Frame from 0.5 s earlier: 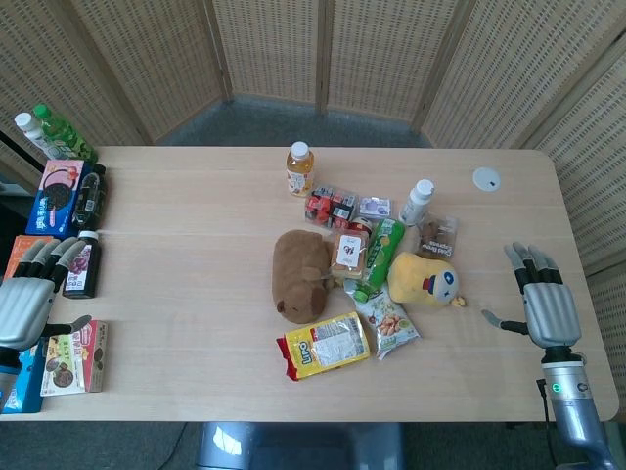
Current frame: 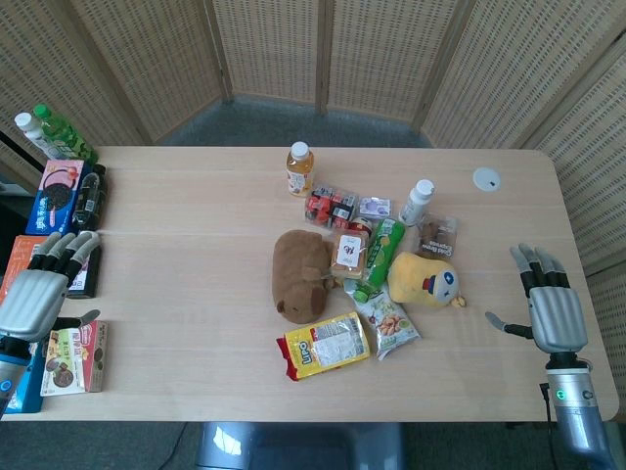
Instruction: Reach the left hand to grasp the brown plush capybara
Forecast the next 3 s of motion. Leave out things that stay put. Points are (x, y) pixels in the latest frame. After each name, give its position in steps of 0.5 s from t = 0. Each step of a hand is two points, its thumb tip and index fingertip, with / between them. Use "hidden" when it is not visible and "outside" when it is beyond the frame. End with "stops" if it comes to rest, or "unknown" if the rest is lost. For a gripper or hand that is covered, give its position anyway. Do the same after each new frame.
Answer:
brown plush capybara: (301, 276) (301, 276) (301, 276) (302, 277) (304, 278) (291, 269) (268, 246)
left robot hand: (98, 312)/(97, 239) (169, 296)/(197, 240) (229, 286)/(271, 243) (267, 285)/(310, 252) (284, 286)/(324, 263) (271, 279)/(301, 256) (240, 264)/(266, 225)
right robot hand: (487, 313)/(513, 249) (498, 318)/(527, 252) (513, 319)/(546, 253) (525, 320)/(563, 255) (532, 322)/(572, 257) (531, 322)/(571, 258) (516, 322)/(554, 258)

